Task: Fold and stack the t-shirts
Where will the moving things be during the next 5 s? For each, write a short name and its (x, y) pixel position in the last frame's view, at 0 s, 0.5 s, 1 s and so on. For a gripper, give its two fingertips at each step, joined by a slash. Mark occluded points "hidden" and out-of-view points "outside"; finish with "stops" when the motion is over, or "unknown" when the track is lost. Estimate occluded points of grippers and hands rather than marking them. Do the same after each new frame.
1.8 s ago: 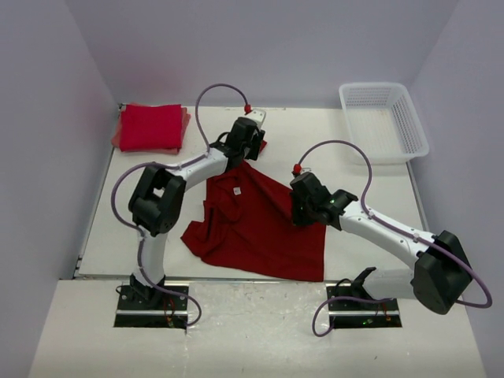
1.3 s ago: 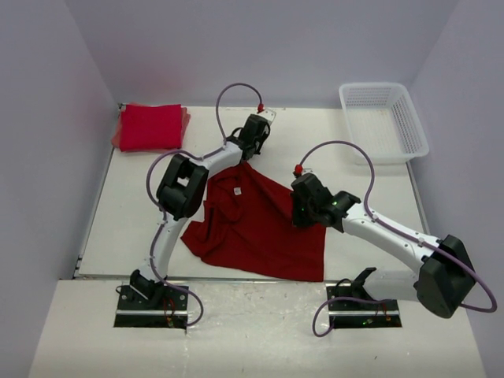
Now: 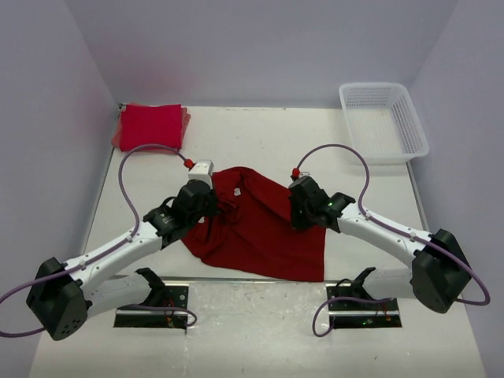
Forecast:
dark red t-shirt: (256, 226) (256, 226) (256, 226) (256, 226) (256, 226) (256, 226) (256, 226) (257, 228) (258, 228) (263, 211) (239, 184)
robot's left gripper: (217, 198)/(217, 198) (220, 201)/(224, 201) (252, 210)/(254, 211) (240, 211)/(242, 212) (238, 210)/(240, 212) (239, 210)/(239, 210) (235, 193)/(235, 193) (192, 167)/(192, 167) (205, 208)/(205, 208) (191, 154)/(191, 154) (112, 102)/(112, 102)
robot's right gripper: (292, 223)/(292, 223) (292, 225)/(292, 225) (293, 224)/(293, 224) (294, 225)/(294, 225) (294, 226)/(294, 226) (294, 226)/(294, 226) (295, 226)/(295, 226) (297, 205)/(297, 205) (298, 203)/(298, 203) (307, 155)/(307, 155) (353, 69)/(353, 69)

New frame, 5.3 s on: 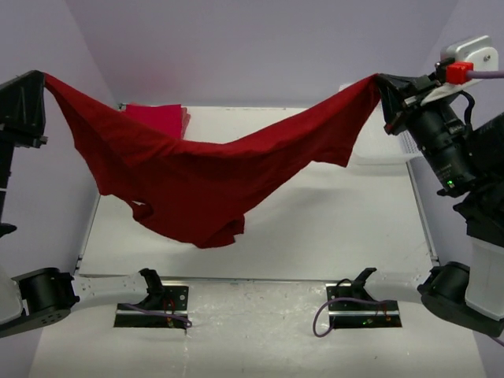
dark red t-shirt: (201, 165) (200, 184) (225, 177) (246, 164) (218, 159) (258, 197) (256, 178) (250, 160) (245, 144) (238, 126) (235, 165)
robot's left gripper: (41, 68)/(41, 68) (15, 62)/(15, 62) (71, 31)/(71, 31) (134, 23)/(134, 23) outside (177, 8)/(177, 8) (200, 72)/(200, 72) (185, 62)/(185, 62) (184, 49)/(184, 49) outside outside
robot's right gripper: (379, 72)/(379, 72) (375, 107)/(375, 107) (401, 104)/(401, 104) (368, 71)/(368, 71) (448, 109)/(448, 109) (352, 74)/(352, 74) (337, 88)/(337, 88) (325, 85)/(325, 85) (333, 74)/(333, 74) (426, 63)/(426, 63) (381, 77)/(381, 77)

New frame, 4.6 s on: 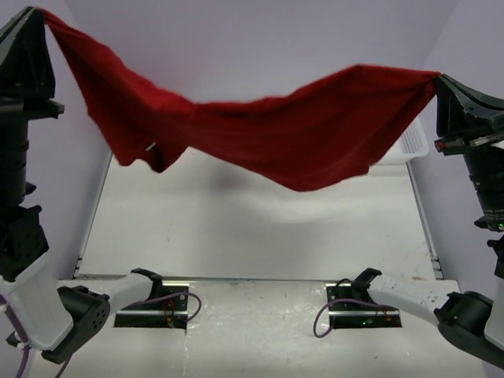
dark red t-shirt: (236, 122) (235, 178) (249, 184) (260, 183) (262, 175) stops
robot's left gripper: (39, 2)/(39, 2) outside (208, 75)/(208, 75) (208, 87)/(208, 87) (196, 77)/(196, 77) (169, 73)/(194, 73) (223, 103)/(254, 106) (200, 191)/(228, 192) stops
robot's right gripper: (435, 70)/(435, 70) (364, 73)/(364, 73) (332, 107)/(332, 107) (332, 100)/(332, 100) (330, 91)/(330, 91) (325, 96)/(347, 91) (315, 124)/(342, 130) (326, 187)/(343, 194) (352, 200)/(367, 214) (344, 207)/(356, 220) (354, 210)/(362, 220)

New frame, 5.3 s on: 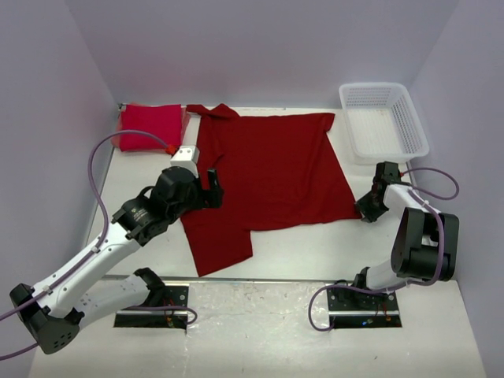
robot's left gripper: (194, 190)/(222, 191) (194, 193)/(223, 194) (197, 222)/(222, 221) (196, 264)/(217, 262) (191, 279)/(204, 277) (199, 270)/(213, 268) (196, 279)/(212, 276) (199, 280)/(213, 276) (208, 275)/(224, 271) (198, 279)/(217, 272) (191, 274)/(204, 267)
robot's right gripper: (358, 213)/(363, 218) (360, 215)/(360, 215) (353, 205)/(353, 205) (339, 199)/(339, 199) (336, 198)/(336, 198) (335, 196)/(335, 196) (335, 197)/(335, 197) (328, 197)/(328, 197) (328, 197)/(328, 197) (326, 197)/(326, 197) (321, 198)/(321, 198)

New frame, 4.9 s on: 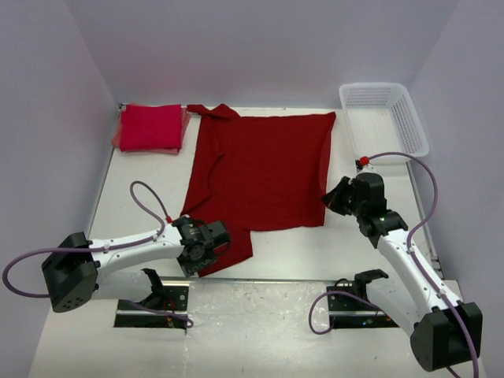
dark red t-shirt: (256, 179) (256, 180) (256, 180) (258, 175) (263, 162) (251, 163) (261, 158) (287, 139) (272, 119) (224, 100) (231, 135)
robot's left gripper: (194, 272)/(207, 265) (193, 275)/(205, 269) (211, 272)/(211, 272) (213, 241)/(213, 241) (195, 159)/(195, 159) (100, 98)/(100, 98) (118, 65)/(118, 65) (175, 32)/(175, 32) (152, 50)/(152, 50) (81, 3)/(81, 3) outside
robot's right gripper: (322, 198)/(322, 198) (320, 198)/(320, 198) (321, 198)/(321, 198) (323, 197)/(323, 197) (347, 153)/(347, 153) (400, 88)/(400, 88) (436, 59)/(436, 59) (423, 50)/(423, 50) (399, 35)/(399, 35) (402, 44)/(402, 44) (456, 53)/(456, 53)

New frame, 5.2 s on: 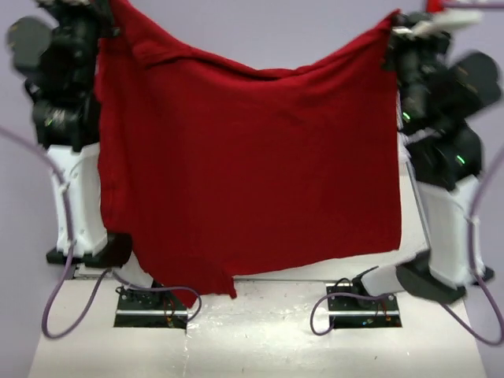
dark red t-shirt: (246, 161) (239, 167) (229, 180) (219, 193) (244, 191) (261, 177) (259, 161) (235, 165) (204, 190) (243, 205) (260, 201)
robot's left gripper: outside outside outside (15, 17)/(15, 17) (184, 107)/(184, 107) (201, 95)/(201, 95) (206, 95)/(206, 95) (125, 44)/(125, 44) (79, 31)/(79, 31) (208, 101)/(208, 101) (212, 109)/(212, 109)
robot's right gripper: (397, 12)/(397, 12) (352, 24)/(352, 24) (384, 42)/(384, 42) (382, 58)/(382, 58) (355, 132)/(355, 132) (343, 131)/(343, 131) (344, 115)/(344, 115) (371, 87)/(371, 87) (358, 104)/(358, 104) (341, 106)/(341, 106) (335, 128)/(335, 128)

